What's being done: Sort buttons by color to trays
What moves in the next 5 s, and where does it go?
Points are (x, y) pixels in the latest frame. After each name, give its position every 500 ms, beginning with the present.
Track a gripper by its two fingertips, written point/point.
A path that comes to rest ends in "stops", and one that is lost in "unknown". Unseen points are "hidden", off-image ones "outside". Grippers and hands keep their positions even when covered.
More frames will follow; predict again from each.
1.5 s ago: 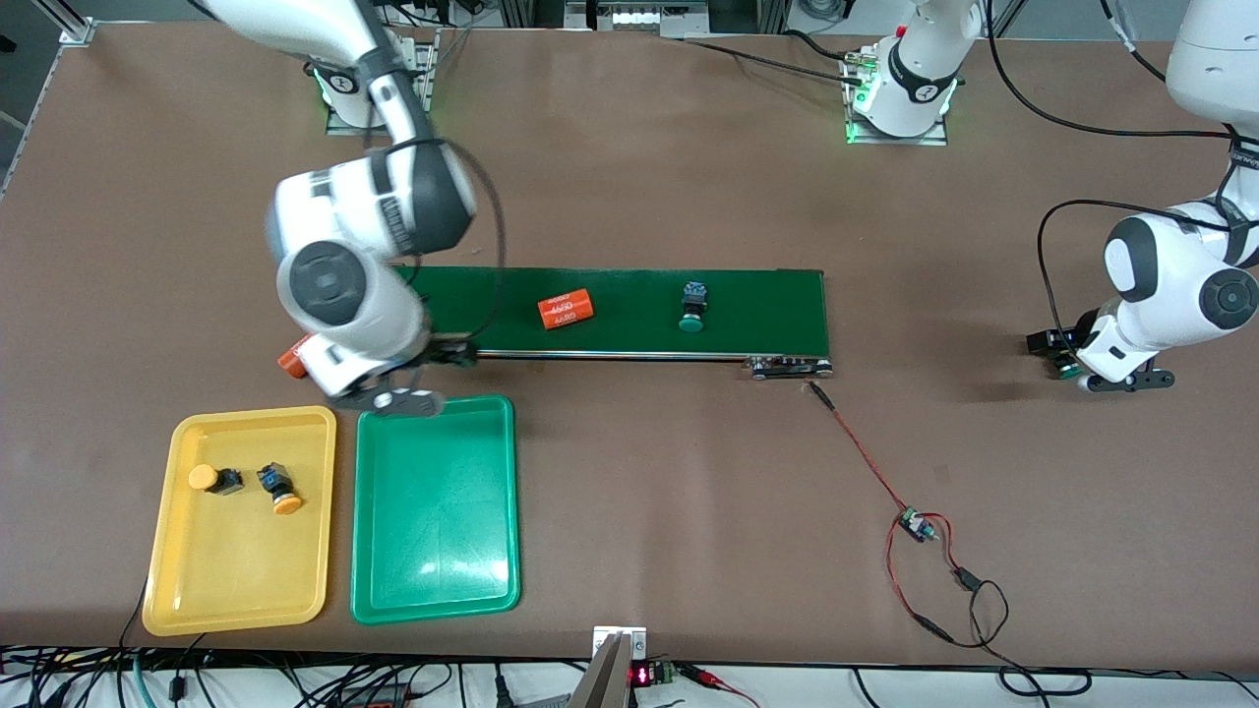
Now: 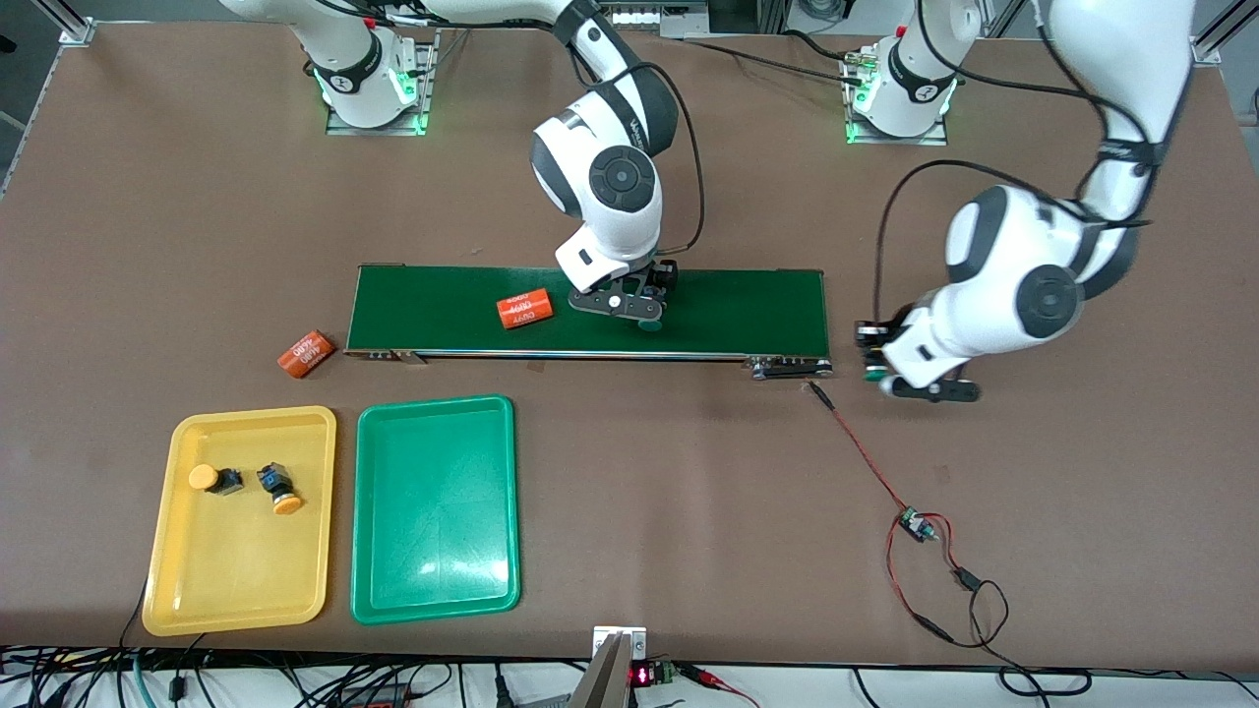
green push button: (651, 309) hidden hidden hidden hidden hidden hidden hidden hidden (415, 468) (415, 468)
green push button: (875, 362) (826, 353) (806, 346) (790, 328) (778, 318) (761, 315) (748, 315) (736, 315) (723, 315) (707, 315) (694, 315)
orange cylinder: (523, 309) (510, 309) (498, 309) (485, 309) hidden (458, 307) (449, 307) (437, 307) hidden (403, 309) (391, 309)
robot's left gripper: (855, 341)/(874, 343) (810, 341)/(828, 342) (790, 330)/(807, 331) (774, 310)/(791, 311) (765, 303)/(789, 304) (787, 305)/(838, 307) (909, 328)/(973, 326) (988, 291)/(1067, 293) (1017, 274)/(1100, 279) (1051, 271)/(1134, 273) (1051, 275)/(1132, 276)
robot's right gripper: (598, 281)/(652, 290) (603, 291)/(655, 299) (615, 301)/(644, 306) (621, 317)/(644, 322) (525, 384)/(548, 392) (403, 438)/(428, 444) (373, 461)/(399, 460) (396, 462)/(422, 460) (393, 454)/(448, 455) (498, 380)/(552, 391) (539, 331)/(593, 347)

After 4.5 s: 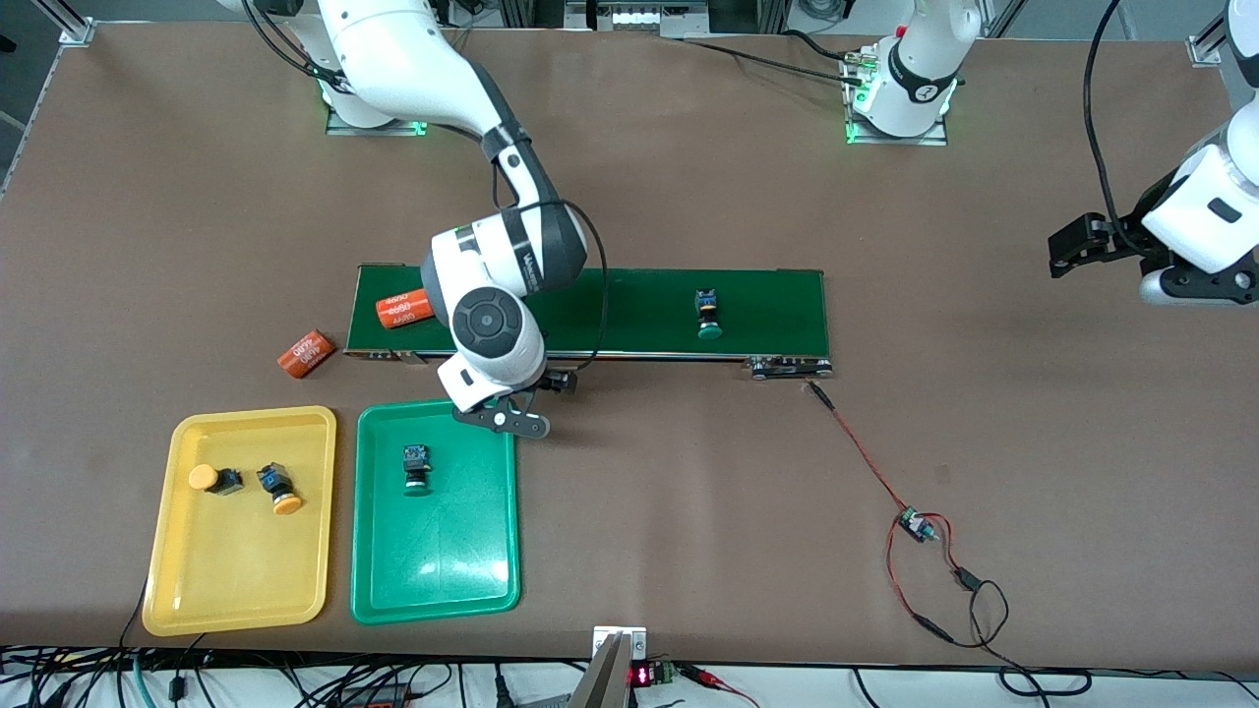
green push button: (706, 315) (693, 315) (681, 315) (670, 315) (661, 317) hidden hidden hidden hidden (457, 465) (465, 468)
orange cylinder: (403, 309) (390, 309) (379, 309) (367, 309) (354, 309) (331, 312) (298, 315) (296, 297) (297, 282) (299, 269) (301, 262)
robot's left gripper: (1053, 271)/(1136, 272) (1050, 274)/(1131, 276) (1039, 270)/(1120, 273) (1048, 262)/(1130, 264) (1053, 263)/(1134, 264) (1057, 268)/(1137, 268) (1097, 264)/(1178, 259) (1085, 261)/(1166, 258) stops
robot's right gripper: (499, 377)/(553, 388) (544, 327)/(598, 342) (596, 286)/(649, 296) (606, 284)/(660, 292) (612, 279)/(666, 285) (609, 295)/(659, 301) (624, 302)/(644, 304) (623, 322)/(641, 324) (555, 392)/(575, 396) (455, 447)/(475, 449) (461, 455)/(480, 454)

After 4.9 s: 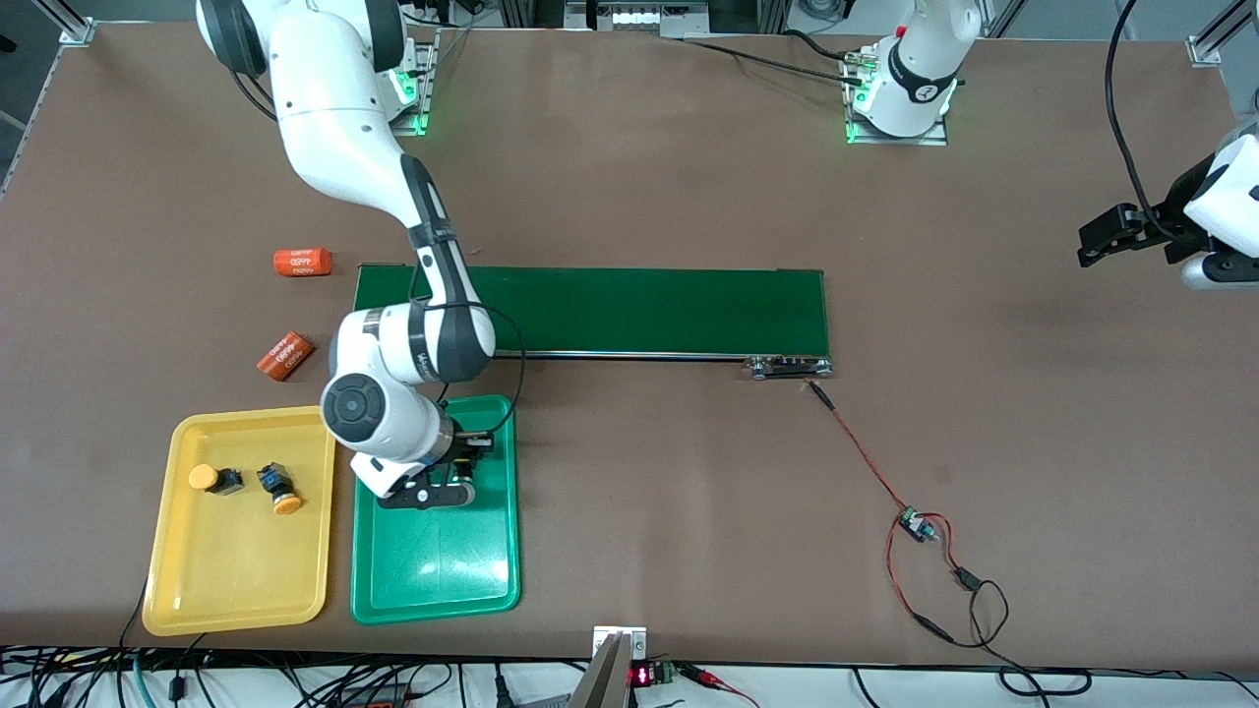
robot's right gripper: (457, 455)/(476, 454) (458, 458)/(482, 456) (424, 443)/(479, 444) (328, 408)/(392, 414) (216, 380)/(283, 392) (139, 373)/(212, 384) (56, 332)/(129, 339) (69, 278)/(146, 281) (76, 274)/(153, 280) (75, 253)/(153, 258) (69, 245)/(148, 250)

